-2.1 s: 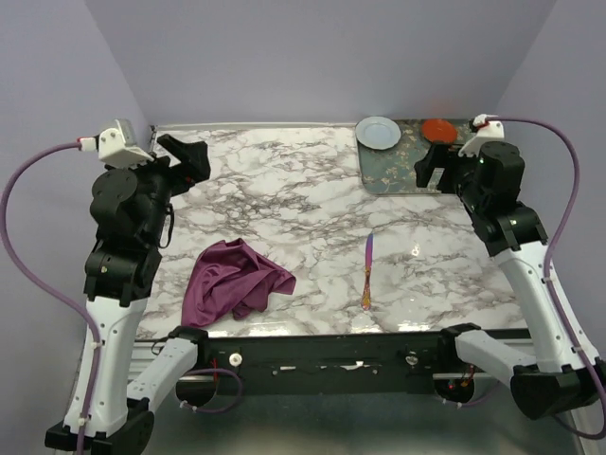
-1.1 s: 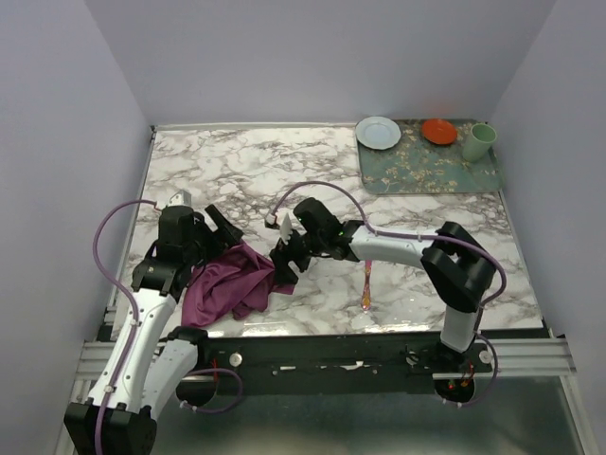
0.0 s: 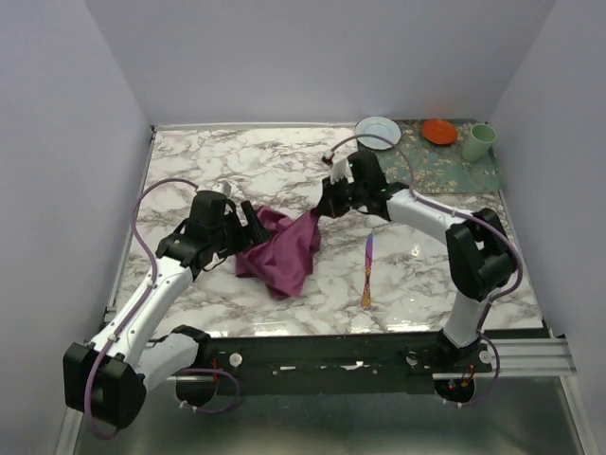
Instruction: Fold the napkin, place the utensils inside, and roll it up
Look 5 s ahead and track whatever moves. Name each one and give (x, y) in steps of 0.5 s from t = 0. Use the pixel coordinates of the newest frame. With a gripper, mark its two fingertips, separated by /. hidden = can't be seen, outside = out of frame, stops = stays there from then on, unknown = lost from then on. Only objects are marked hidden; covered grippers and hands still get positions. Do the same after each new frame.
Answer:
purple cloth napkin: (281, 250) (303, 240) (303, 242) (302, 237) (298, 217) (284, 145) (248, 249) (249, 258) (249, 257) (251, 249) (254, 238)
robot's left gripper: (242, 244)/(267, 234) (262, 269)/(281, 261) (268, 254)/(278, 247) (263, 255)/(272, 249) (262, 180)/(262, 180) (228, 113)/(228, 113) (171, 228)/(195, 209) (223, 212)/(231, 206) (229, 201)/(234, 194) (234, 192)/(239, 183) (237, 178)/(243, 166)
robot's right gripper: (312, 215)/(312, 215) (307, 222)/(307, 222) (313, 222)/(313, 222) (313, 224)/(313, 224) (335, 164)/(335, 164) (326, 174)/(326, 174) (291, 288)/(306, 273) (310, 226)/(322, 226) (325, 210)/(328, 211) (330, 201)/(333, 203) (333, 180)/(336, 182)

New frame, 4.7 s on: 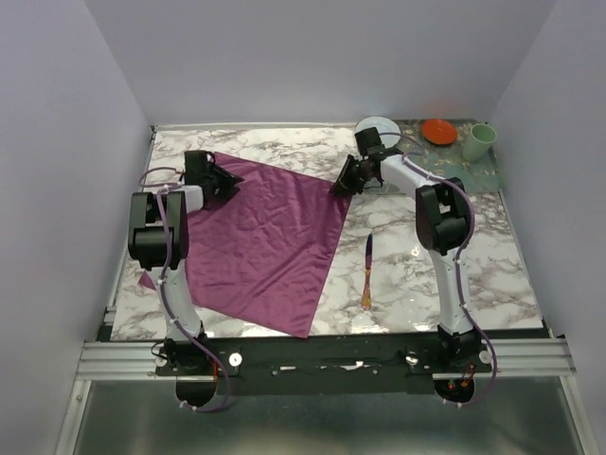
robot's left gripper: (236, 188)/(240, 179) (237, 177)/(245, 165) (212, 188)/(226, 176) (178, 227)/(191, 211) (155, 263)/(164, 246) (141, 281)/(148, 268) (141, 274)/(148, 265) (144, 277)/(150, 268) (147, 280)/(150, 276) (154, 295)/(154, 295) (157, 297)/(157, 297)
robot's right gripper: (331, 192)/(334, 194) (333, 172)/(337, 173) (306, 223)/(316, 221) (296, 289)/(298, 287) (304, 282)/(306, 281) (296, 268)/(304, 264) (297, 269)/(305, 264) (298, 270)/(306, 265) (316, 272)/(323, 271) (325, 253)/(332, 254) (335, 260)/(343, 259)

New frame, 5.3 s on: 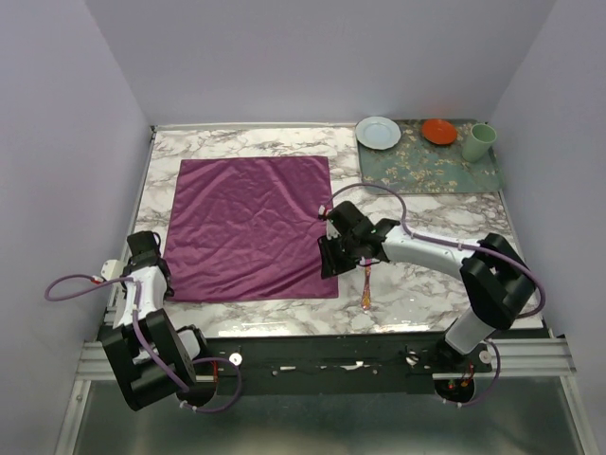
purple cloth napkin: (253, 230) (255, 229) (259, 228) (263, 225) (279, 212) (285, 208) stops
robot's left gripper: (157, 296)/(157, 296) (156, 294)/(156, 294) (158, 282)/(158, 282) (188, 229)/(188, 229) (251, 163)/(251, 163) (293, 150)/(293, 150) (304, 153)/(304, 153) (312, 157)/(312, 157) (317, 159)/(317, 159) (320, 159)/(320, 159) (322, 159)/(322, 159)
robot's right gripper: (323, 275)/(330, 272) (326, 289)/(328, 289) (338, 291)/(339, 291) (324, 251)/(331, 249) (350, 219)/(357, 219) (362, 214)/(369, 214) (335, 238)/(345, 239) (337, 264)/(346, 265) (351, 241)/(361, 243) stops

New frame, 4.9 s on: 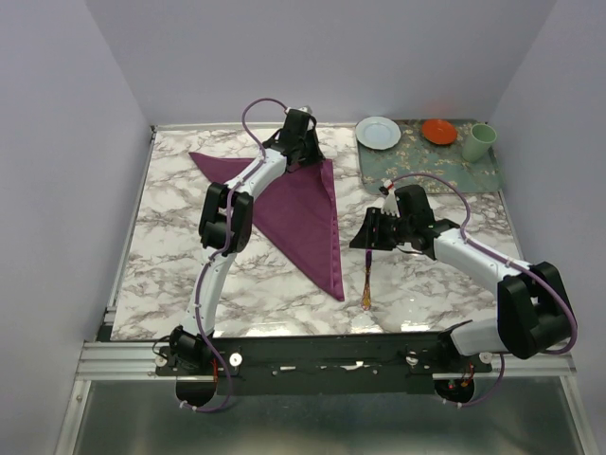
robot's left gripper: (322, 159)/(322, 159) (323, 156)/(323, 156) (322, 158)/(322, 158) (313, 152)/(332, 144) (229, 149)/(248, 139) (215, 175)/(231, 164) (222, 172)/(235, 159) (222, 161)/(234, 148) stops
robot's right gripper: (351, 244)/(362, 245) (352, 246)/(362, 247) (352, 246)/(362, 248) (351, 251)/(362, 252) (338, 226)/(350, 227) (331, 159)/(342, 163) (330, 173)/(338, 178) (330, 172)/(335, 175) (331, 171)/(333, 172) (331, 165)/(331, 165) (330, 164)/(330, 164)

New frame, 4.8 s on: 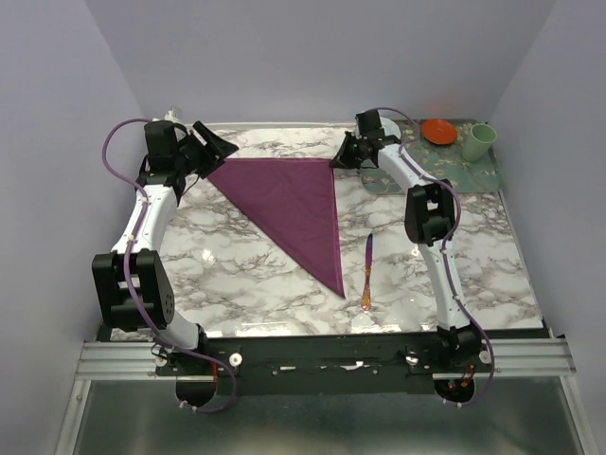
robot's left gripper: (223, 159)/(235, 146) (223, 158)/(235, 146) (226, 163)/(237, 150) (222, 160)/(227, 153) (209, 159)/(212, 155) (201, 165)/(204, 161) (201, 164)/(203, 160) (200, 162)/(203, 158) (200, 156)/(202, 151) (198, 157)/(203, 146) (262, 147)/(276, 138)
robot's right gripper: (330, 166)/(330, 166) (330, 163)/(330, 163) (331, 163)/(331, 163) (330, 162)/(332, 163) (340, 163)/(350, 166) (321, 262)/(325, 262) (324, 269)/(326, 270) (328, 280)/(330, 281) (325, 282)/(327, 282) (330, 286)/(335, 285) (364, 260)/(383, 261)

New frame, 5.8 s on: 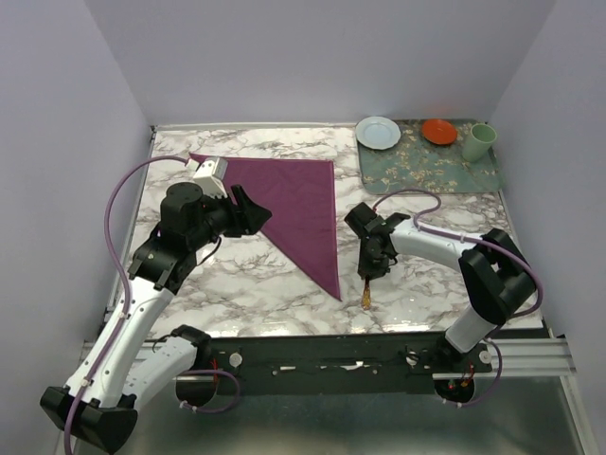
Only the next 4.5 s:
iridescent table knife: (367, 271) (371, 272) (367, 264) (330, 220) (277, 191) (255, 203) (253, 209) stops
robot's left gripper: (254, 212)/(270, 212) (255, 214)/(271, 215) (257, 215)/(273, 215) (247, 212)/(266, 210) (233, 211)/(252, 209) stops
robot's right gripper: (364, 276)/(370, 277) (369, 278)/(369, 278) (376, 273)/(376, 273) (334, 225)/(334, 225) (279, 197)/(279, 197) (261, 212)/(261, 212) (257, 214)/(257, 214) (258, 219)/(258, 219) stops

